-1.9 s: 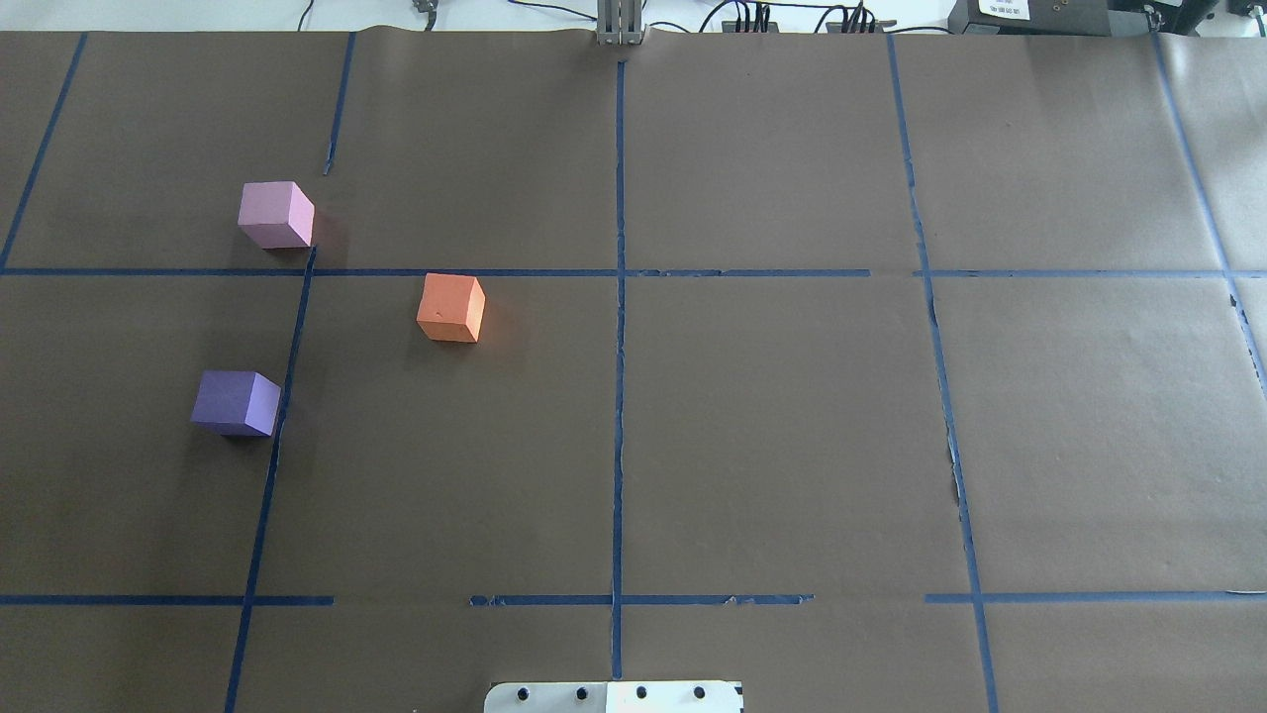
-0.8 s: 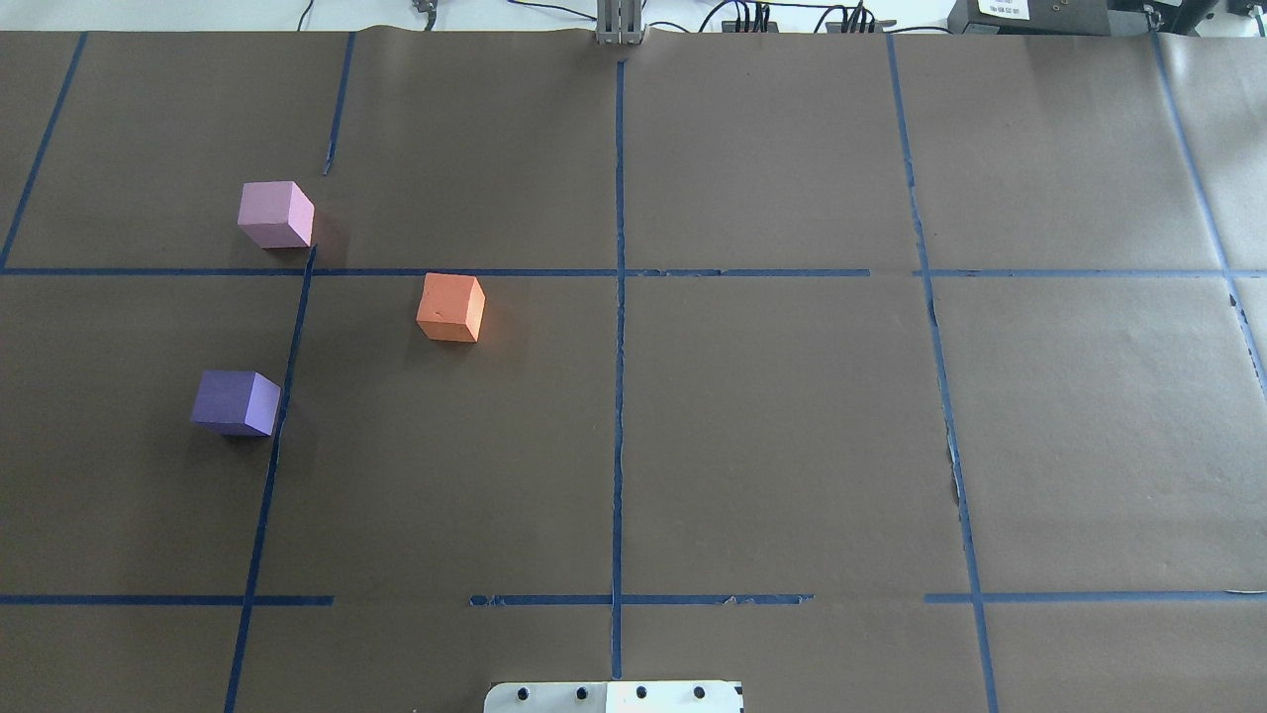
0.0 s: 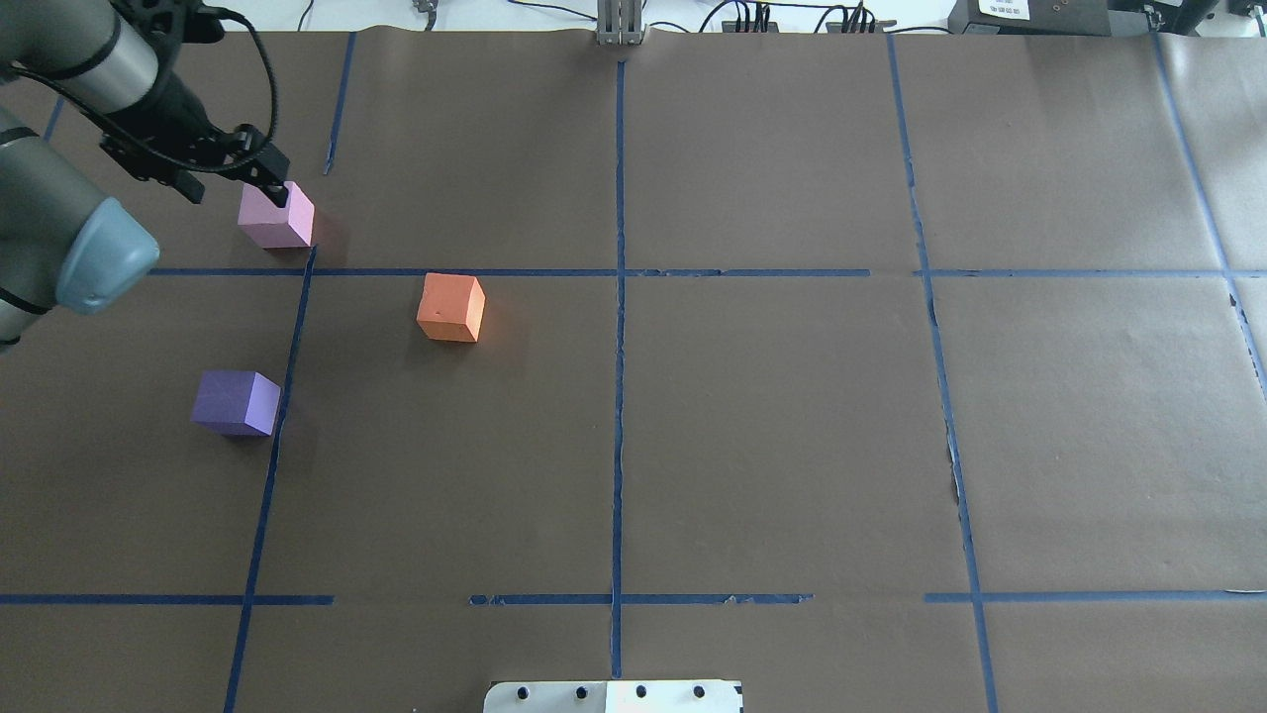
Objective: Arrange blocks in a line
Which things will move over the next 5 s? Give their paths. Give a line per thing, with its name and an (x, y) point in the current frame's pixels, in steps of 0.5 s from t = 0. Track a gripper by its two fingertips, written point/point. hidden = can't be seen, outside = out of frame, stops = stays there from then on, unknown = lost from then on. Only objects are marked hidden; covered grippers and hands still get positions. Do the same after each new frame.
orange block: (451, 309) (451, 309) (451, 309) (451, 309) (451, 309) (447, 303) (365, 253) (235, 263) (235, 269) (246, 284) (257, 298)
robot's left gripper: (230, 204)/(307, 209) (355, 234)/(429, 237) (396, 276)/(469, 278) (410, 305)/(481, 309) (413, 303)/(479, 307) (426, 303)/(468, 305) (357, 239)/(401, 238) (220, 261)/(265, 260) (218, 269)/(260, 269) (231, 281)/(271, 282) (242, 297)/(281, 298)

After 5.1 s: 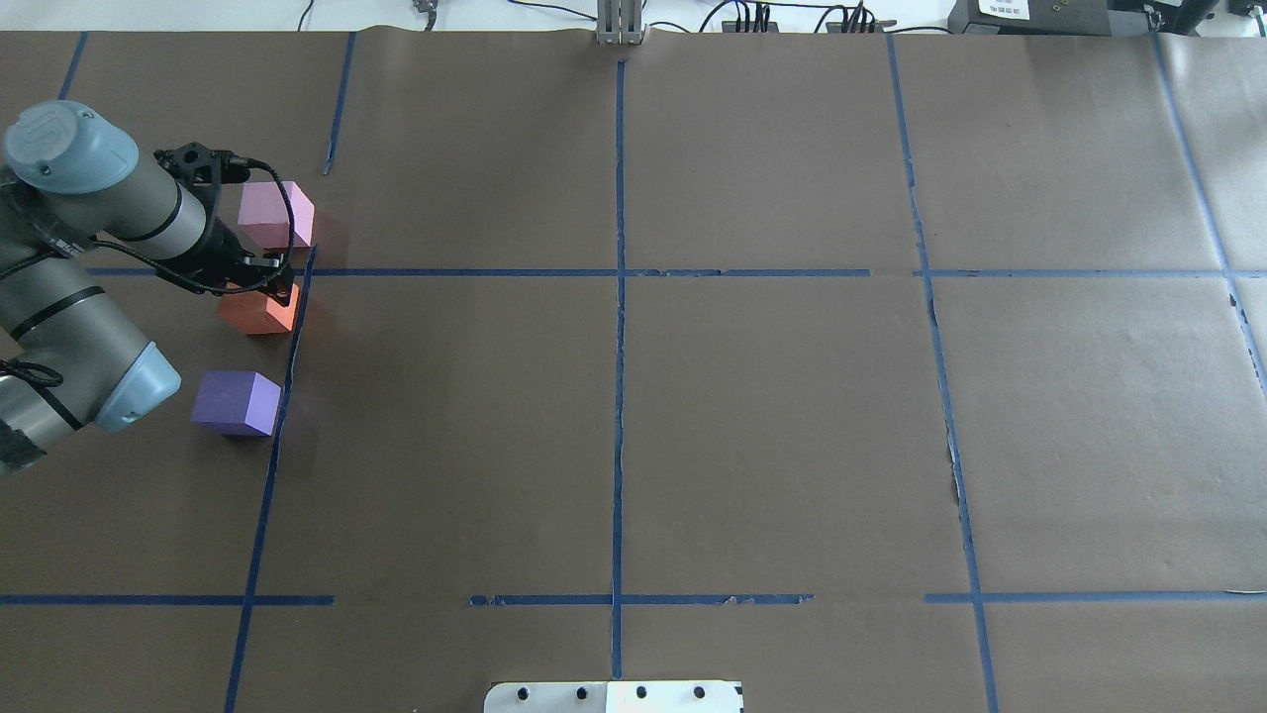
robot's left gripper: (243, 298)/(282, 299) (240, 301)/(282, 302) (213, 290)/(282, 291) (130, 217)/(207, 210) outside/(23, 128) outside outside outside outside outside outside

